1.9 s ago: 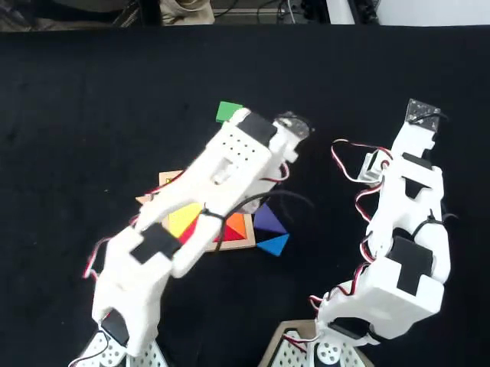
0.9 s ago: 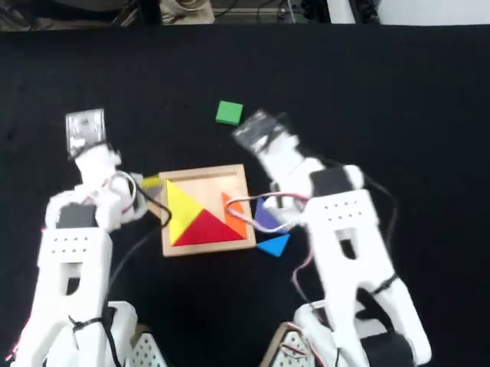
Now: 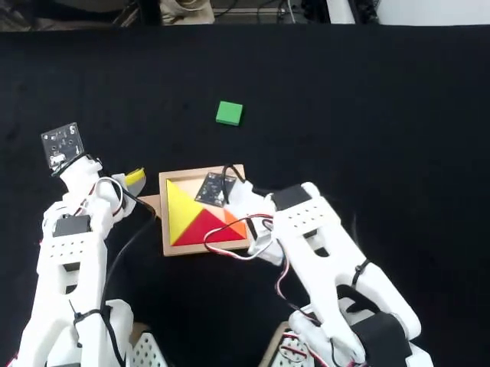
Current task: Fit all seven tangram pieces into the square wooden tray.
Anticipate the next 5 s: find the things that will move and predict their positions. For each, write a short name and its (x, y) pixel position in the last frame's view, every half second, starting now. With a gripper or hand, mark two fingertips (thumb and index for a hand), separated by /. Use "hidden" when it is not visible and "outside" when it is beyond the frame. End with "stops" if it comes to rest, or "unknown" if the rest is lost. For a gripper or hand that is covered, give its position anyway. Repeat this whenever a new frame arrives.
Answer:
purple triangle: hidden hidden hidden hidden hidden hidden (260, 184) (258, 178) (256, 172) (246, 174) (233, 178)
right gripper: (266, 241)/(281, 222) (261, 237)/(279, 217) (257, 229)/(276, 212) (259, 224)/(275, 210) (260, 217)/(273, 205) (260, 204)/(273, 193) (260, 192)/(273, 182) (257, 186)/(270, 175) (254, 179)/(267, 169) (243, 179)/(256, 169) (230, 181)/(243, 170)

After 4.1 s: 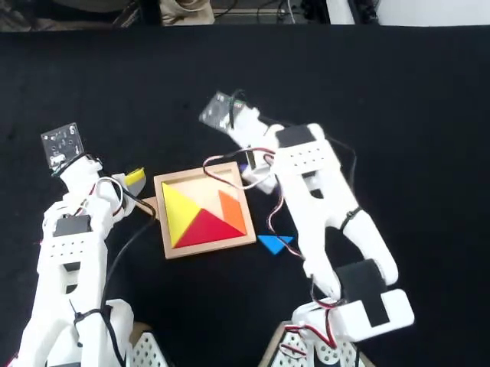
purple triangle: (256, 171) (243, 175) (231, 179) (225, 181) (222, 178) stops
left gripper: (143, 171)/(116, 186) (145, 171)/(118, 187) (147, 172)/(120, 188) (148, 173)/(121, 189) (148, 173)/(121, 189) (151, 173)/(124, 188) (153, 173)/(126, 188) (153, 173)/(126, 188) (176, 188)/(152, 195) (235, 228)/(217, 213) (271, 257)/(260, 227)
right gripper: (253, 178)/(266, 167) (241, 180)/(253, 169) (228, 181)/(240, 171) (223, 183)/(236, 172) (228, 174)/(239, 165) (222, 167)/(233, 159) (207, 174)/(217, 166) (201, 184)/(211, 176) (236, 191)/(248, 183) (302, 197)/(317, 192) (353, 197)/(368, 196)

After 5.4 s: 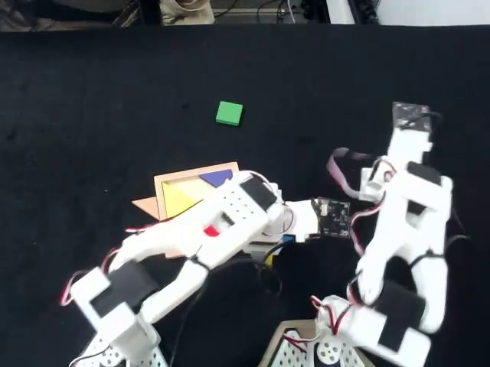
small blue triangle: (275, 243) hidden hidden hidden hidden hidden hidden hidden (198, 182) (198, 188) (195, 189)
left gripper: (269, 265)/(268, 232) (271, 264)/(270, 235) (273, 263)/(272, 237) (276, 261)/(275, 239) (281, 239)/(280, 221) (255, 191)/(250, 174) (218, 176)/(210, 159) (196, 190)/(188, 174) (194, 196)/(190, 177) (194, 199)/(189, 176) (190, 199)/(184, 174)
right gripper: (375, 191)/(387, 193) (382, 190)/(394, 193) (388, 188)/(400, 192) (394, 187)/(405, 192) (394, 187)/(405, 192) (394, 187)/(405, 192) (393, 187)/(405, 192) (390, 188)/(402, 191) (386, 186)/(398, 190) stops

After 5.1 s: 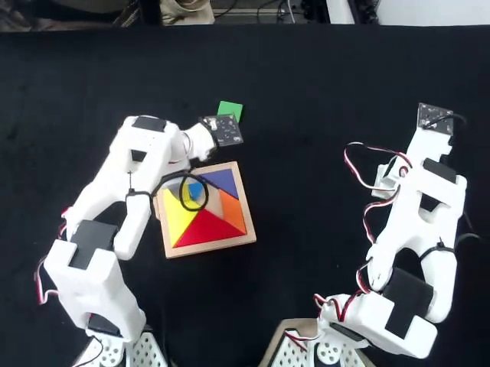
small blue triangle: (194, 188) (191, 186) (189, 186) (181, 184) (177, 183) stops
left gripper: (188, 197)/(181, 173) (176, 187)/(168, 167) (214, 187)/(204, 170) (201, 185)/(192, 169) (189, 175)/(173, 165) (176, 155)/(142, 158) (142, 179)/(114, 192) (151, 196)/(122, 204) (156, 200)/(126, 206) stops
right gripper: (386, 186)/(398, 190) (386, 186)/(398, 190) (386, 186)/(398, 190) (386, 186)/(398, 190) (369, 180)/(383, 182) (328, 166)/(345, 162) (252, 137)/(271, 122) (217, 118)/(244, 107) (216, 121)/(242, 111) (232, 122)/(254, 111) (256, 119)/(275, 106)

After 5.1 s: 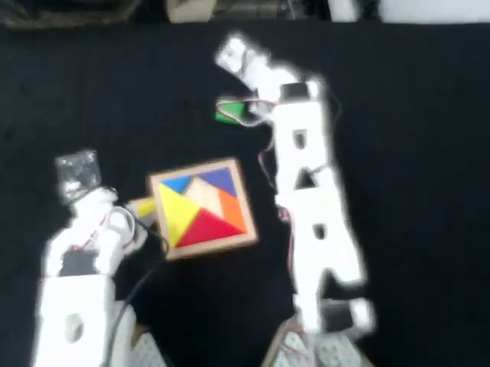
left gripper: (156, 201)/(126, 206) (158, 195)/(128, 204) (187, 132)/(157, 142) (212, 82)/(183, 93) (209, 84)/(188, 95) (202, 80)/(186, 92) (187, 91)/(175, 94) (153, 74)/(141, 78) (122, 79)/(110, 83) (109, 88)/(97, 93) (117, 92)/(104, 96)
right gripper: (260, 119)/(279, 106) (278, 112)/(297, 104) (314, 110)/(333, 108) (344, 110)/(362, 112) (341, 114)/(360, 117) (339, 118)/(357, 120) (330, 122)/(348, 124) (304, 111)/(322, 108) (276, 113)/(294, 103) (264, 115)/(281, 103) (267, 113)/(285, 102)
hand on the left: outside outside outside outside (190, 358)/(189, 348) (208, 350)/(189, 335) (188, 365)/(173, 344) outside outside outside outside

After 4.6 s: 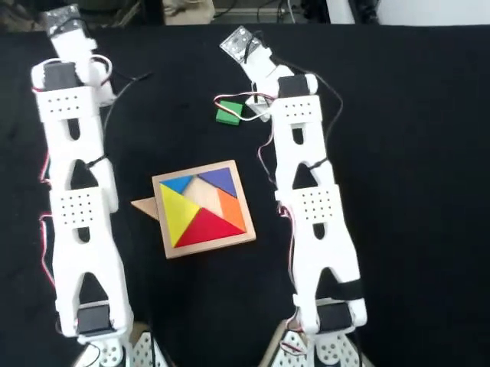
left gripper: (107, 90)/(95, 95) (119, 92)/(107, 96) (131, 94)/(119, 97) (136, 95)/(123, 98) (137, 87)/(124, 91) (140, 80)/(128, 84) (160, 79)/(148, 82) (184, 80)/(171, 81) (220, 105)/(208, 105) (255, 116)/(243, 116) (250, 122)/(238, 124)
right gripper: (262, 115)/(279, 103) (269, 113)/(286, 102) (275, 110)/(294, 101) (278, 109)/(297, 100) (303, 107)/(322, 100) (317, 109)/(335, 104) (318, 110)/(337, 105) stops
hand on the right: outside outside (291, 365)/(300, 358) (291, 365)/(300, 358) (340, 365)/(342, 361) (369, 365)/(368, 359) (368, 365)/(367, 359) (361, 365)/(360, 361) (369, 365)/(368, 359) (375, 365)/(375, 360) (374, 365)/(373, 361)

